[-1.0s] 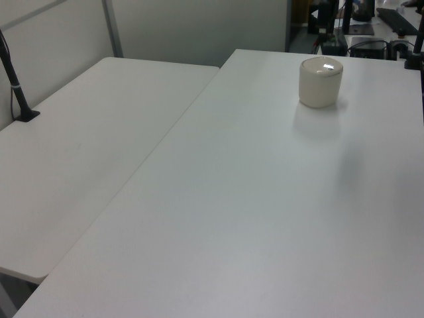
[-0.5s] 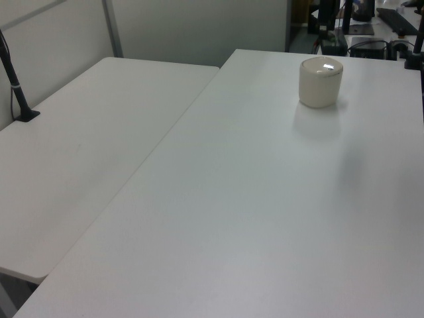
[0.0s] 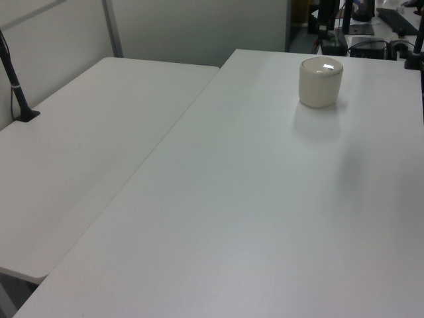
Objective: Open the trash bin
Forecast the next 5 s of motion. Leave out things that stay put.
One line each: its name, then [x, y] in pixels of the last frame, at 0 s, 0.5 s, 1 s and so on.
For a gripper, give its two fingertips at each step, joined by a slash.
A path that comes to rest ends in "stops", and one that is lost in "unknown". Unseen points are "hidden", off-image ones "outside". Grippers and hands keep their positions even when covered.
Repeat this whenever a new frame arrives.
black robot gripper: [322, 38]/[325, 36] [322, 38]/[325, 36] [322, 38]/[325, 36] [322, 37]/[325, 35] [323, 35]/[325, 34] [324, 34]/[327, 33] [326, 34]/[329, 33] [328, 32]/[331, 31] [329, 29]/[331, 28] [328, 32]/[331, 31] [328, 43]/[331, 41]

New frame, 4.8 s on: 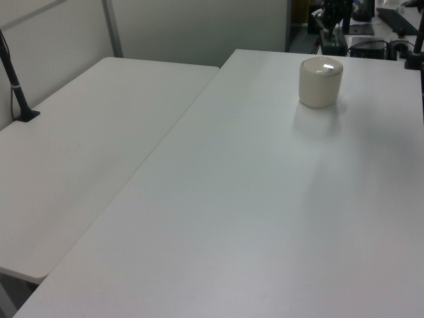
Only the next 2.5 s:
black robot gripper: [329, 38]/[331, 36] [327, 54]/[329, 52] [325, 63]/[328, 62] [324, 68]/[327, 67] [323, 60]/[326, 59] [321, 45]/[324, 44]

